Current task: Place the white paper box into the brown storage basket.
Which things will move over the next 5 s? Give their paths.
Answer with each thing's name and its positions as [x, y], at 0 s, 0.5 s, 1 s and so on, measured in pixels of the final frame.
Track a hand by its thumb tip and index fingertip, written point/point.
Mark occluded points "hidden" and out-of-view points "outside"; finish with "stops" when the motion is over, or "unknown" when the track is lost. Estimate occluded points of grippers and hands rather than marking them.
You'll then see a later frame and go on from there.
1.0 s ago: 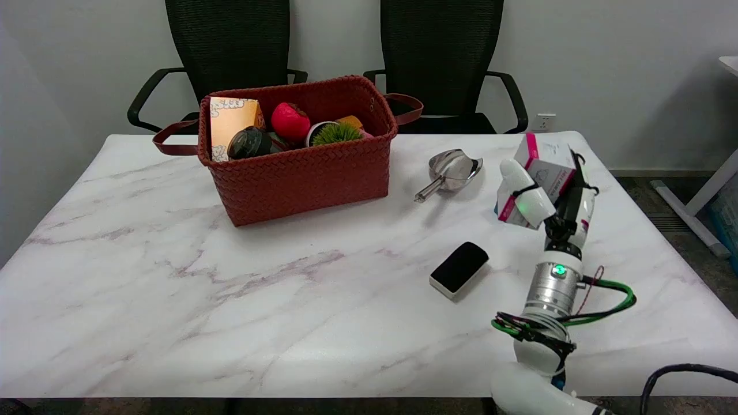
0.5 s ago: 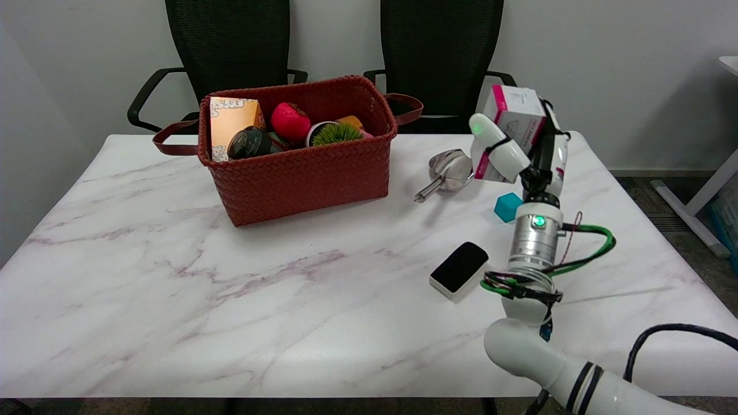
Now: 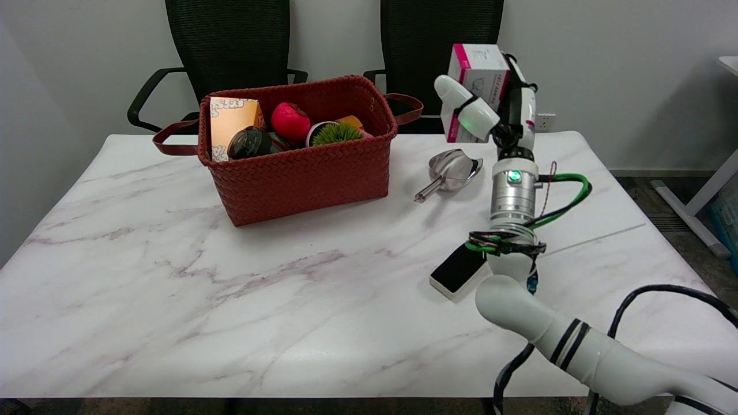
white and pink paper box: [475, 92] [435, 69] [392, 56] [359, 63] [333, 70] [319, 82] [315, 97] [311, 105] [300, 121] [295, 128] [295, 128]
white five-fingered robot hand: [439, 82]/[500, 58] [399, 58]/[454, 30] [355, 47]/[406, 16] [321, 54]/[371, 25] [293, 74]/[336, 32] [281, 99]/[312, 46] [284, 120]/[306, 63] [282, 121]/[304, 61] [276, 106]/[309, 50] [280, 80]/[318, 29] [321, 45]/[369, 2]

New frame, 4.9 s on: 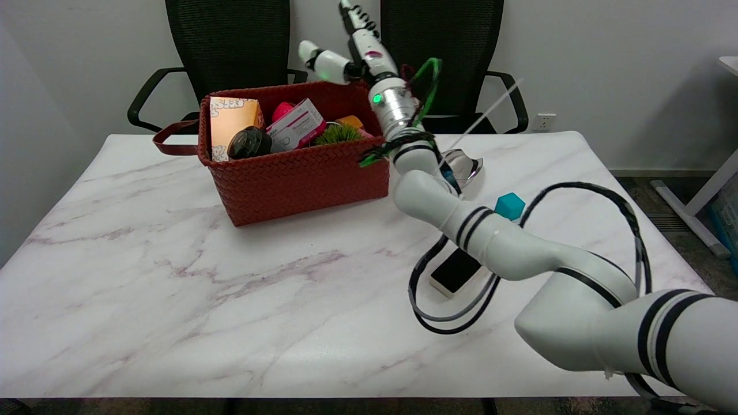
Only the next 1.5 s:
white five-fingered robot hand: [303, 47]/[343, 2] [368, 45]/[440, 0] [422, 71]/[513, 4] [450, 100]/[550, 29]

